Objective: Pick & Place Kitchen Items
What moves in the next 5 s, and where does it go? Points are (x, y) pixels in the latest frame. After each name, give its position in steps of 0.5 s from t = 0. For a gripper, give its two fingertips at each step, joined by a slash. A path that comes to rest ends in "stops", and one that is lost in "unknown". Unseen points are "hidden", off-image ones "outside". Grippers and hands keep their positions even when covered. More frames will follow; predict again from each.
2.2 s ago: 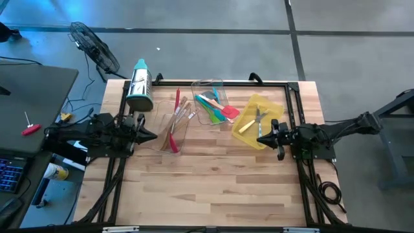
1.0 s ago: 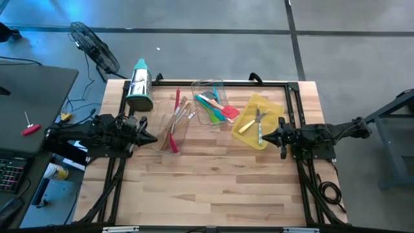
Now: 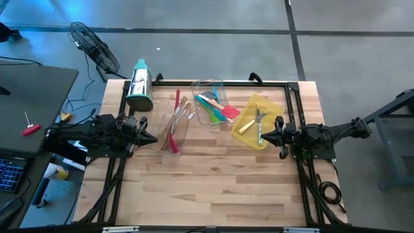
robot's left gripper: (158, 140)/(158, 140) (155, 148)/(155, 148) (164, 138)/(164, 138) (165, 133)/(165, 133) stops

